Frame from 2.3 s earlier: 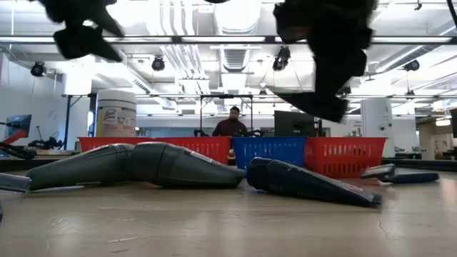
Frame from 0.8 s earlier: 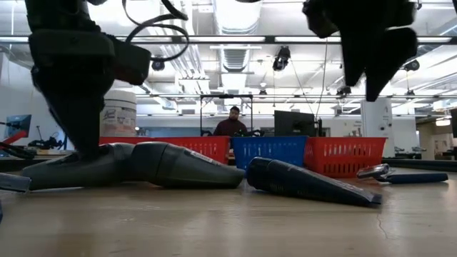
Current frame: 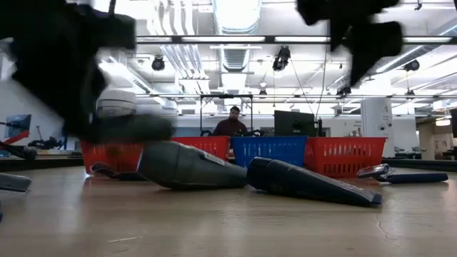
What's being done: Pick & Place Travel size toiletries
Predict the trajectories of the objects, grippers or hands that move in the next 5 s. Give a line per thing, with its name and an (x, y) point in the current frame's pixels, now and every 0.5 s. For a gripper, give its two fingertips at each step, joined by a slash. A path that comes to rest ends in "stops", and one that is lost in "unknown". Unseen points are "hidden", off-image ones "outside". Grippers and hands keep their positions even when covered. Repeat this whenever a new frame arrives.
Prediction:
gray shampoo bottle: (123, 129) (180, 148) hidden hidden hidden hidden hidden hidden (199, 100) (221, 67) (242, 33)
dark blue tube: (309, 183) (309, 183) (318, 183) stops
blue disposable razor: (130, 173) (125, 168) (118, 173) stops
red plastic basket: (192, 156) (201, 156) (212, 156) stops
blue plastic basket: (270, 156) (271, 156) (271, 156) (271, 156) (271, 156) (271, 156) (271, 156) (272, 154) (274, 145) (273, 150) (271, 155)
robot's left gripper: (105, 140)/(99, 141) (170, 28)/(172, 24) (155, 92)/(151, 86) (163, 138)/(182, 127) (168, 159)/(197, 156) (180, 161)/(210, 158) (184, 166)/(211, 166) (187, 173)/(205, 176) (195, 97)/(209, 94) (230, 45)/(241, 36) (253, 29)/(263, 20)
robot's right gripper: (332, 56)/(350, 86) outside/(254, 35) (271, 33)/(289, 73) (279, 60)/(303, 93) (289, 55)/(309, 87) (319, 53)/(333, 85) (320, 50)/(334, 84) (320, 46)/(335, 82) (312, 1)/(330, 45) outside/(284, 44) outside/(275, 36)

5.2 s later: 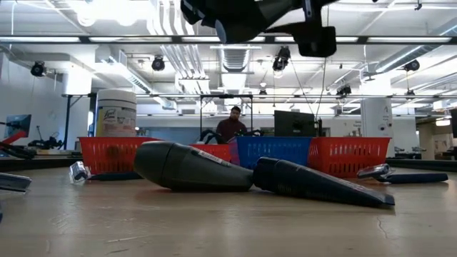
gray shampoo bottle: (251, 20) (251, 22) (282, 48) (333, 89) (338, 124) (341, 134) stops
gray shampoo bottle: (189, 168) (189, 168) (189, 168) (189, 168) (189, 168) (189, 168) (189, 168) (189, 168) (190, 142) (241, 2) (246, 23)
robot's left gripper: (252, 33)/(262, 25) (249, 36)/(258, 29) (243, 40)/(256, 29) (204, 67)/(216, 62) (196, 63)/(208, 61) (181, 93)/(175, 78) (194, 130)/(169, 119) (188, 181)/(173, 187) (191, 145)/(182, 147) (245, 14)/outside (258, 36)/(265, 21)
robot's right gripper: outside/(266, 29) outside/(267, 29) (274, 33)/(279, 48) (336, 84)/(343, 88) (333, 114)/(343, 113) (336, 111)/(356, 112) (336, 87)/(357, 94) (340, 90)/(359, 96) (351, 76)/(374, 91) outside/(309, 37) outside/(308, 39)

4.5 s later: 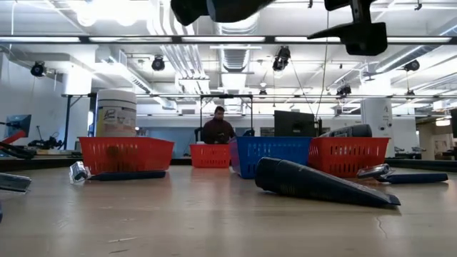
gray shampoo bottle: (241, 2) (246, 23) (251, 37) (257, 42) (254, 46) (252, 49) (248, 49) stops
robot's left gripper: (245, 14)/outside (258, 36)/(265, 21) (249, 57)/(254, 45) (255, 55)/(260, 41) (253, 55)/(258, 42) (250, 59)/(255, 45) (248, 59)/(252, 45) (245, 62)/(248, 49) (245, 61)/(248, 50) (244, 63)/(247, 53) (242, 65)/(245, 55)
robot's right gripper: outside/(309, 37) outside/(308, 39) outside/(309, 36) outside/(284, 43) (264, 16)/(273, 38) (271, 39)/(272, 41) (277, 17)/(287, 40) outside/(278, 52) (252, 29)/(267, 60) (253, 32)/(263, 52) (249, 19)/(270, 61)

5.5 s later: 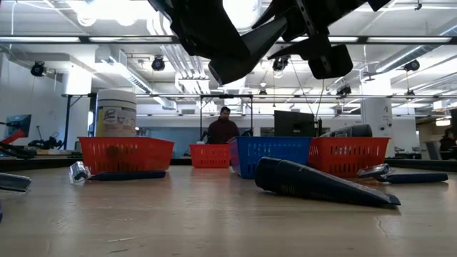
gray shampoo bottle: (246, 53) (247, 59) (292, 76) (327, 91) (340, 117) (347, 130) stops
dark blue tube: (322, 183) (322, 183) (322, 183) (322, 183) (322, 183) (322, 183) (322, 183) (321, 183) (321, 183) (321, 183) (318, 172)
robot's left gripper: (243, 65)/(245, 55) (243, 64)/(246, 53) (214, 67)/(218, 58) (203, 75)/(206, 70) (191, 83)/(191, 80) (218, 76)/(199, 60) (287, 138)/(267, 139) (261, 158)/(240, 164) (163, 96)/(151, 87) (119, 92)/(97, 78) (106, 90)/(78, 75)
robot's right gripper: (254, 30)/(268, 57) (258, 39)/(265, 52) (304, 56)/(310, 63) (322, 78)/(329, 79) (323, 103)/(335, 100) (323, 77)/(346, 79) (349, 33)/(372, 45) (355, 37)/(376, 48) (368, 40)/(355, 87) (288, 172)/(298, 173) (284, 186)/(291, 186)

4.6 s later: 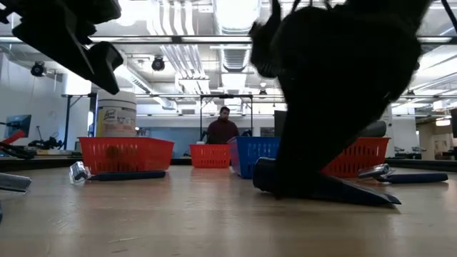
dark blue tube: (321, 183) (317, 169) (276, 107) (275, 128) (274, 149) (273, 166) stops
blue disposable razor: (402, 175) (402, 175) (402, 175) (402, 175) (402, 175) (402, 175) (406, 176) (390, 164) (297, 96) (223, 87) (216, 121)
robot's left gripper: (115, 91)/(92, 77) (105, 90)/(77, 76) (110, 94)/(86, 84) (106, 100)/(82, 91) (110, 99)/(87, 92) (116, 96)/(96, 89) (117, 95)/(100, 85) (120, 93)/(105, 84) (120, 93)/(105, 83) (123, 80)/(109, 69) (126, 69)/(118, 64)
robot's right gripper: (276, 190)/(291, 185) (288, 175)/(292, 176) (258, 105)/(266, 109) (255, 123)/(274, 129) (411, 69)/(381, 88) (438, 158)/(407, 157) (426, 186)/(398, 181) (424, 184)/(419, 183) (365, 90)/(364, 92) (219, 85)/(220, 87) (208, 122)/(210, 123)

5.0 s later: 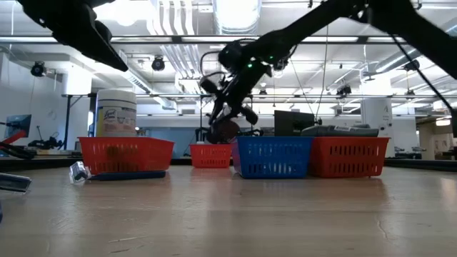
blue disposable razor: (216, 121) (218, 144) hidden hidden hidden hidden hidden hidden hidden hidden hidden
red plastic basket: (211, 156) (211, 156) (211, 156) (211, 156) (211, 156) (211, 156) (210, 156) (205, 152) (202, 150) (197, 149) (194, 148)
robot's right gripper: (208, 122)/(210, 123) (213, 143)/(216, 144) (212, 143)/(215, 144) (223, 135)/(223, 134) (209, 144)/(211, 141) (208, 151)/(209, 149) (214, 154)/(214, 153) (209, 149)/(209, 149) (208, 144)/(208, 144) (201, 143)/(201, 143) (200, 140)/(200, 140)

